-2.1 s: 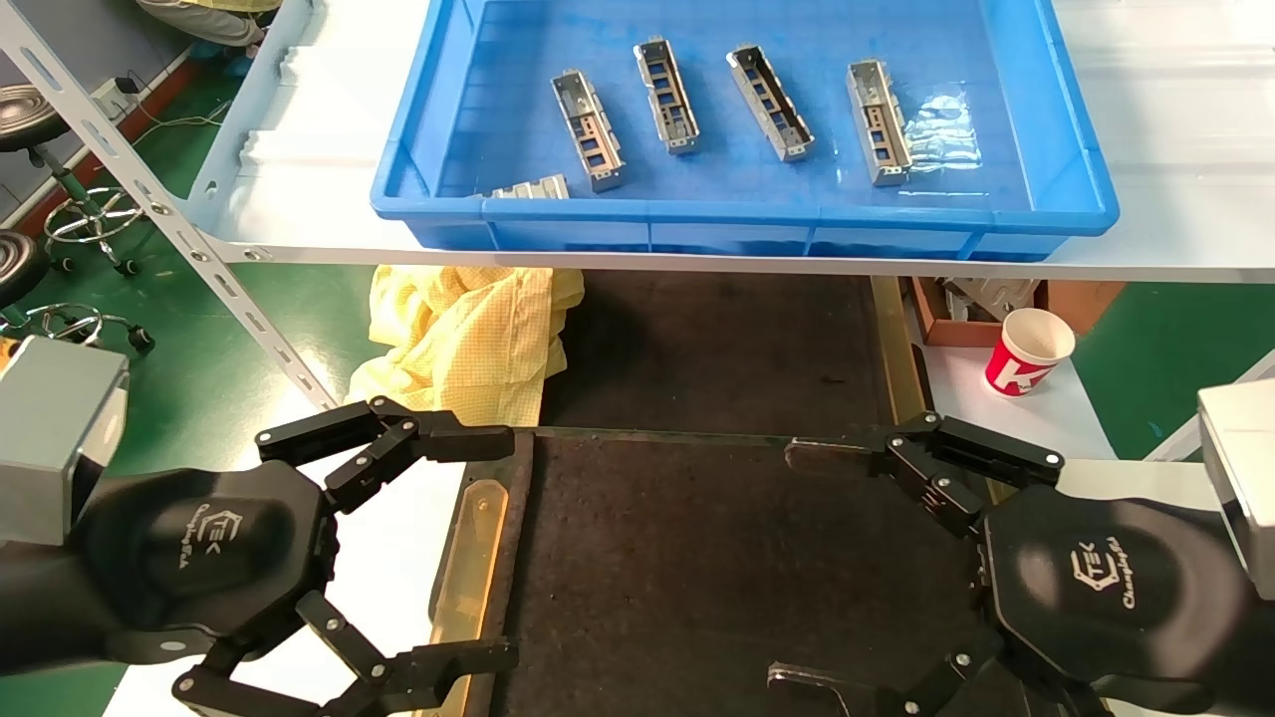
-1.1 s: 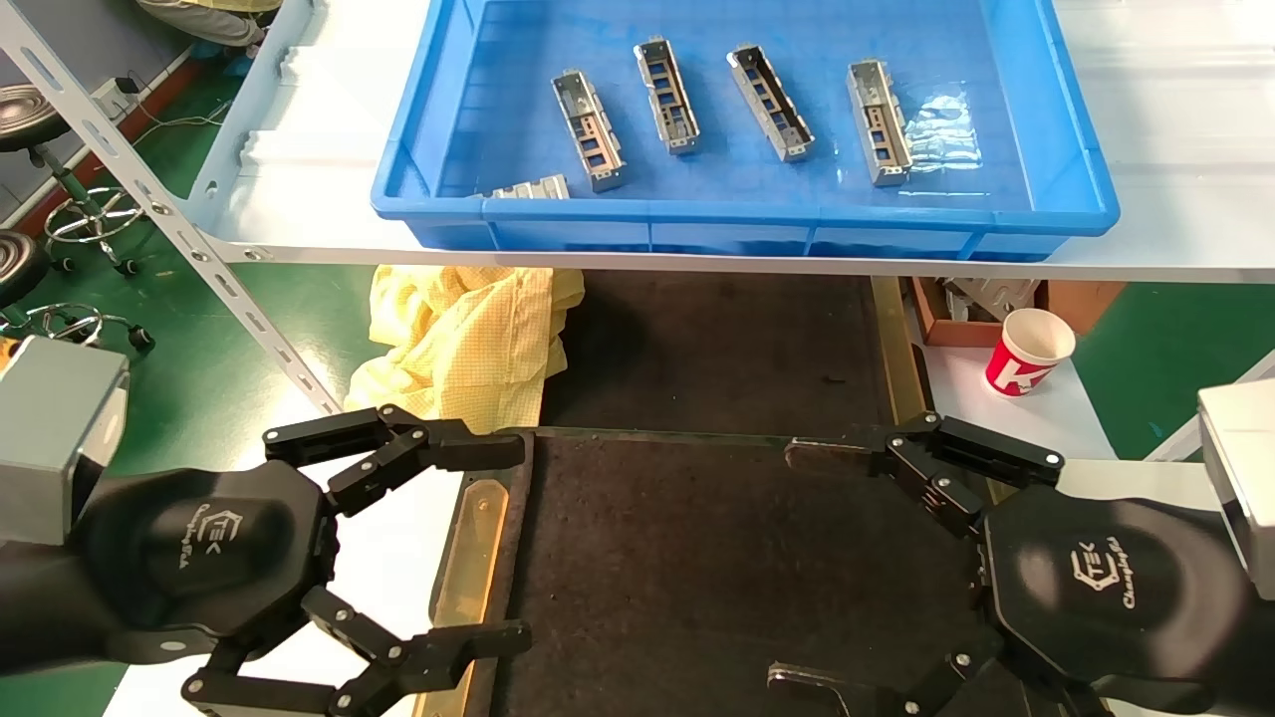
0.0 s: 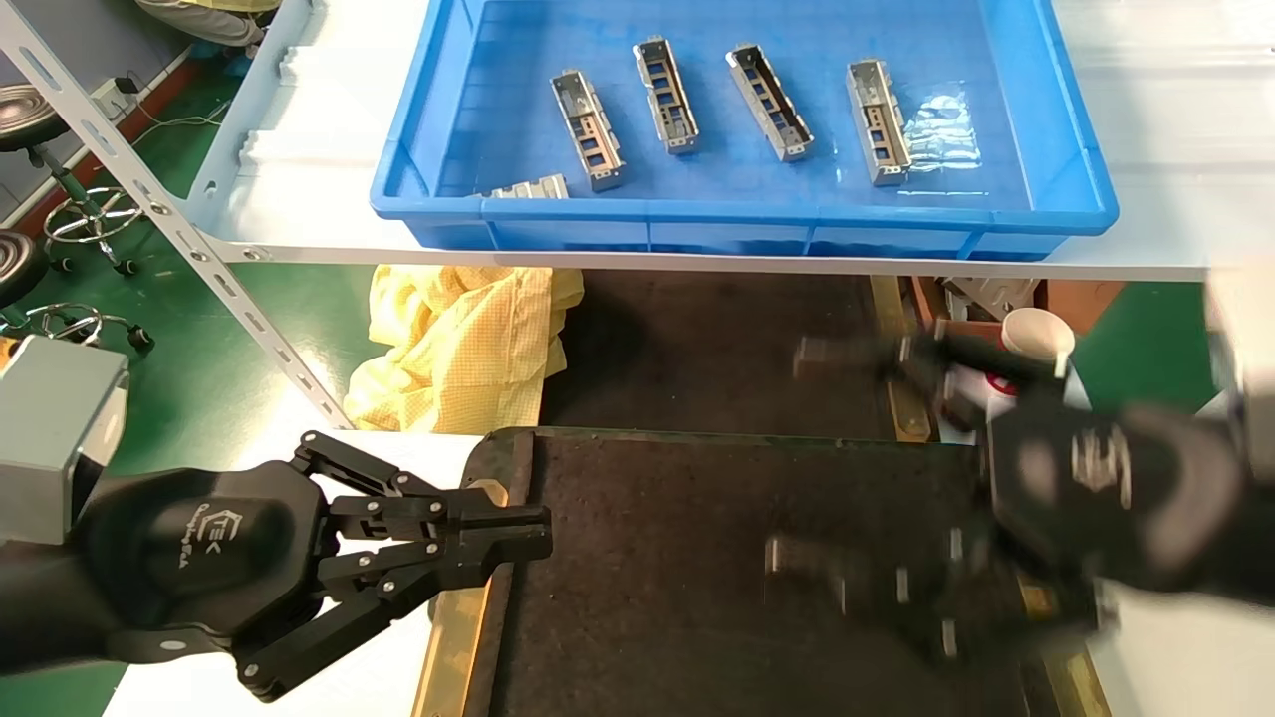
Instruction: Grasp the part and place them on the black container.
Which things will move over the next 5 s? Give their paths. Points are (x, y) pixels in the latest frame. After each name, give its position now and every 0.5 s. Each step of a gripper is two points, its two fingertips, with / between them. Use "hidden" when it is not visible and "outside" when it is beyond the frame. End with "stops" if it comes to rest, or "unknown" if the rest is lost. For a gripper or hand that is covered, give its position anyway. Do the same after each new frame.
slotted metal bracket: (879, 121) (879, 121) (879, 121) (879, 121) (879, 121) (879, 121) (878, 82) (877, 42) (847, 151) (801, 227) (693, 366)
robot's left gripper: (494, 534)/(494, 507) (495, 525)/(495, 516) (495, 524)/(495, 516) (495, 524)/(495, 516) (495, 524)/(495, 516) (495, 527)/(495, 514) (491, 550)/(492, 493) (476, 588)/(478, 462) (461, 611)/(466, 447) stops
robot's right gripper: (803, 477)/(825, 335) (835, 129)/(887, 60) (840, 59)/(901, 19) (838, 94)/(901, 65) (835, 122)/(897, 97) (831, 117)/(882, 98) (844, 95)/(870, 85) (837, 31)/(853, 23) (803, 124)/(813, 108) (759, 229)/(766, 209) (676, 362)/(680, 340)

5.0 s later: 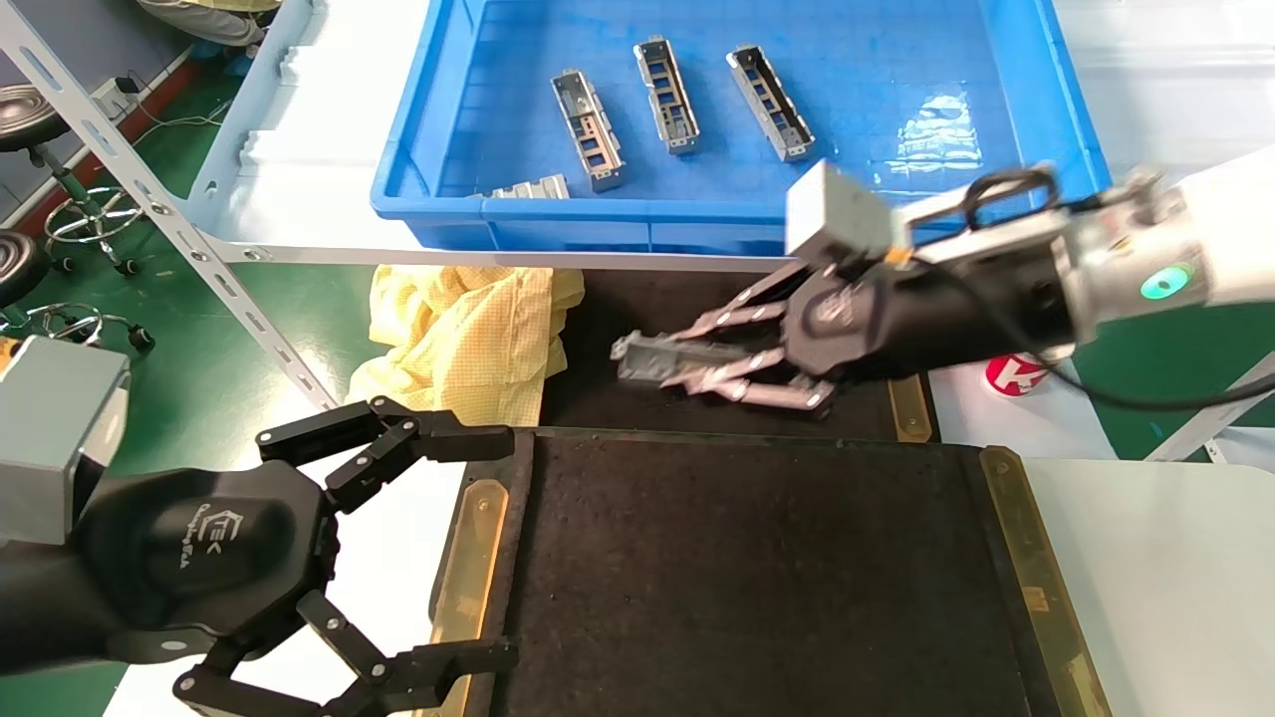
slotted metal bracket: (693, 366) (648, 413) (634, 448) (584, 496) (580, 526) (585, 541) stops
robot's right gripper: (676, 362)/(680, 340) (624, 422)/(627, 400) (600, 458)/(604, 439) (559, 500)/(564, 480) (553, 533)/(557, 513) (557, 556)/(560, 536) (557, 549)/(561, 525) (540, 540)/(549, 491) (542, 546)/(557, 467) (548, 542)/(574, 450) (594, 524)/(625, 425)

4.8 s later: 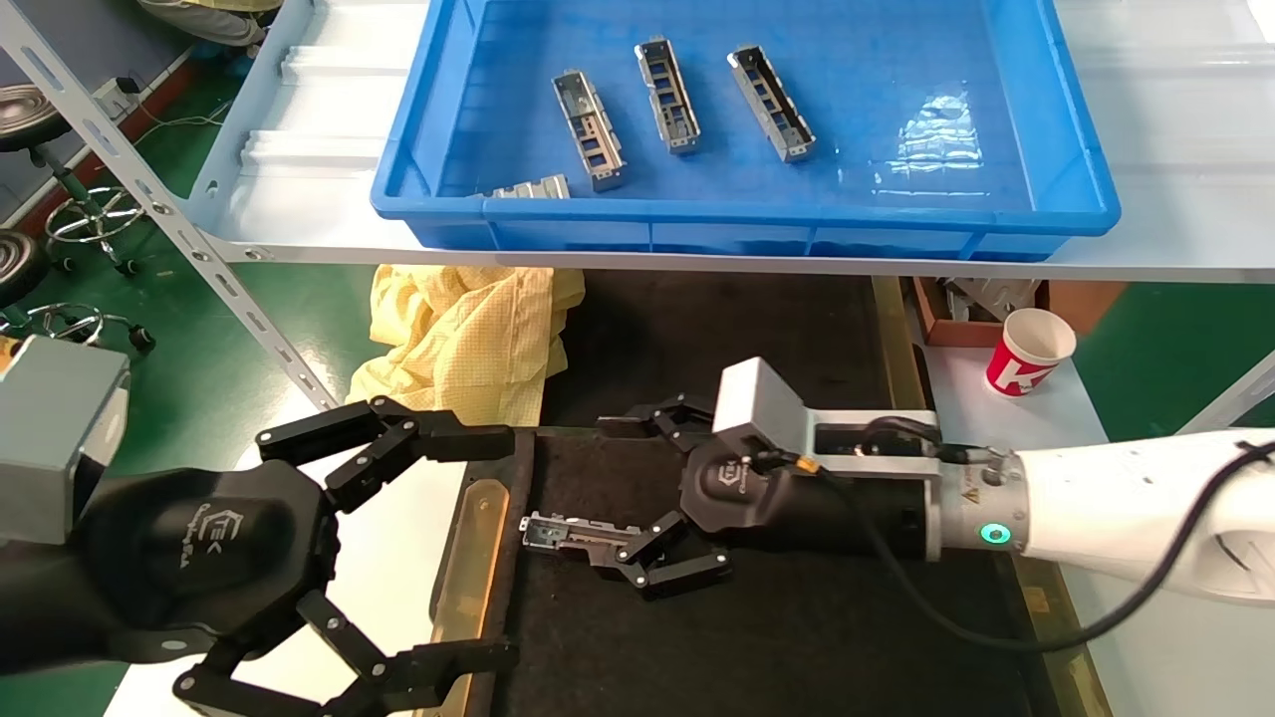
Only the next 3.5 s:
robot's right gripper: (571, 530)/(600, 435) (640, 524)/(670, 416) (738, 568)/(758, 429) (814, 657)/(820, 477) (812, 652)/(818, 473) (807, 646)/(815, 470) stops

